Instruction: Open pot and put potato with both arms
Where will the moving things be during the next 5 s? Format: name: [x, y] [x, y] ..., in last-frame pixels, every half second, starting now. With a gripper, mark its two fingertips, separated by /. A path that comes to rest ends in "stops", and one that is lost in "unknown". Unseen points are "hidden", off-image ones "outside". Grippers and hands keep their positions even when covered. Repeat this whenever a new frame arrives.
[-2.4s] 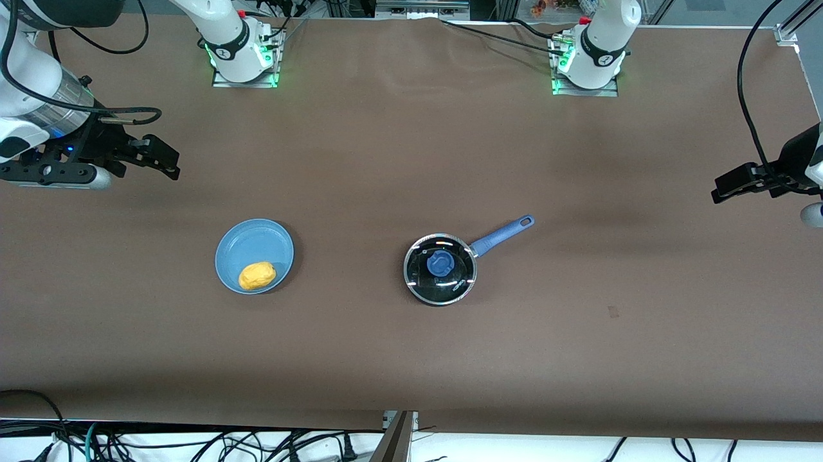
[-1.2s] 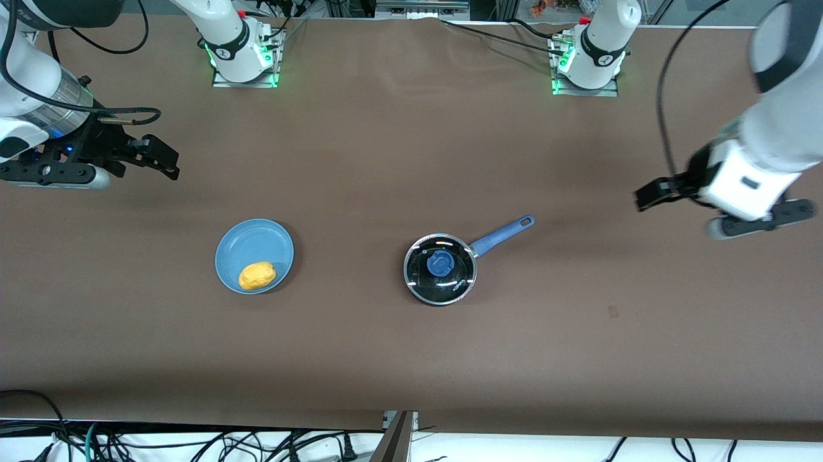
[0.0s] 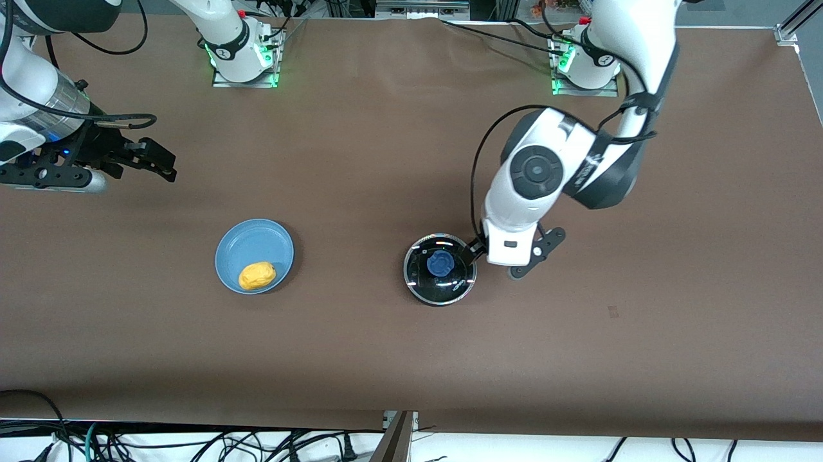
yellow potato: [257, 275] [257, 275] [257, 275] [257, 275] [257, 275] [257, 275] [257, 275] [257, 275] [257, 275] [257, 274] [283, 265]
glass lid with blue knob: [440, 268] [440, 268] [440, 268] [440, 268] [440, 268] [440, 268] [440, 268] [441, 268] [443, 269] [456, 273] [510, 272]
robot's left gripper: [473, 257]/[503, 231] [454, 275]/[477, 247] [448, 286]/[468, 256] [435, 283]/[454, 254] [431, 280]/[450, 251] [431, 280]/[451, 251] [433, 279]/[451, 254] [437, 277]/[448, 260] [440, 277]/[449, 263] [452, 275]/[462, 262] [485, 284]/[497, 271]
robot's right gripper: [123, 174]/[171, 177] [124, 178]/[172, 181] [123, 179]/[171, 182] [121, 179]/[169, 183] [121, 181]/[169, 184] [123, 183]/[171, 187] [140, 194]/[185, 198] [166, 217]/[207, 222] [231, 253]/[262, 268] [237, 266]/[266, 282] [247, 267]/[268, 280]

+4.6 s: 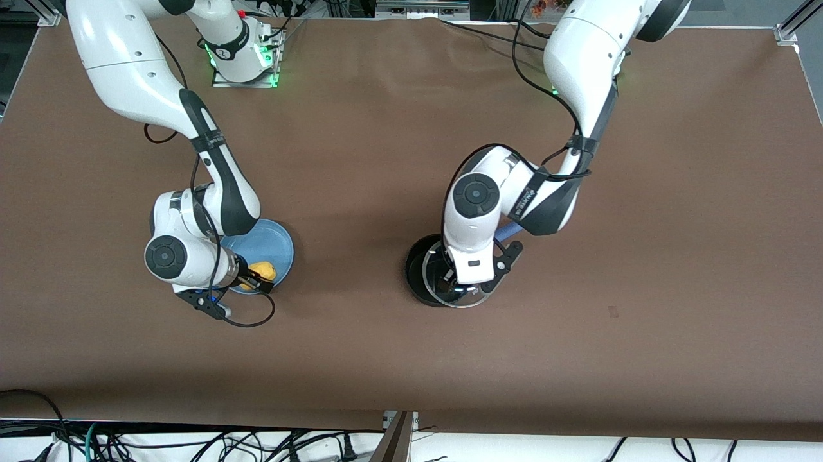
yellow potato: [257, 273] [290, 263] [323, 253] [402, 245] [443, 256] [454, 263] [450, 261] stops
glass lid with blue knob: [459, 273] [523, 272] [587, 270] [657, 256] [673, 253] [653, 256] [635, 253] [618, 251] stops
robot's left gripper: [456, 278]/[466, 265] [500, 284]/[512, 271] [580, 276]/[597, 265] [650, 263]/[670, 256] [665, 260]/[684, 255] [646, 260]/[664, 256] [630, 255]/[646, 252] [614, 251]/[630, 249] [610, 254]/[626, 252] [607, 259]/[640, 255] [631, 257]/[669, 252]
robot's right gripper: [239, 266]/[267, 283] [251, 265]/[271, 278] [301, 249]/[318, 267] [402, 232]/[413, 254] [436, 244]/[443, 270] [412, 254]/[419, 289] [315, 235]/[338, 265] [198, 187]/[235, 201] [118, 164]/[164, 164] [99, 167]/[149, 166] [98, 168]/[149, 166]

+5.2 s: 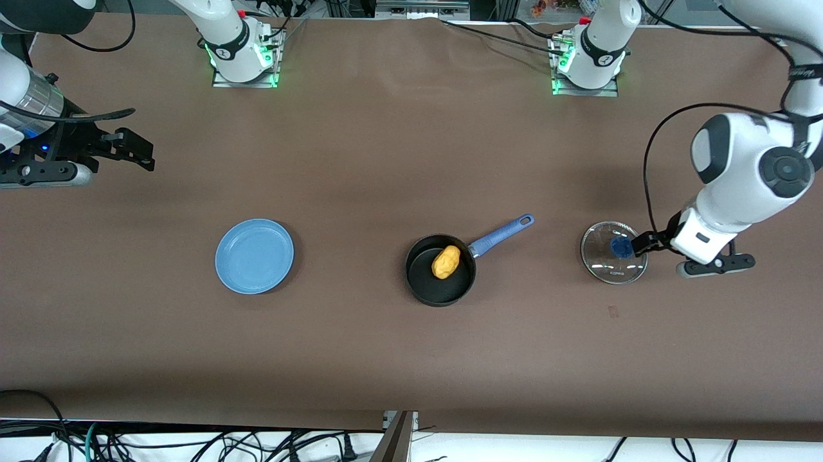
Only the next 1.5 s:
robot's left gripper: [640, 252]/[679, 247] [664, 232]/[709, 226] [681, 206]/[729, 199] [693, 193]/[743, 186]

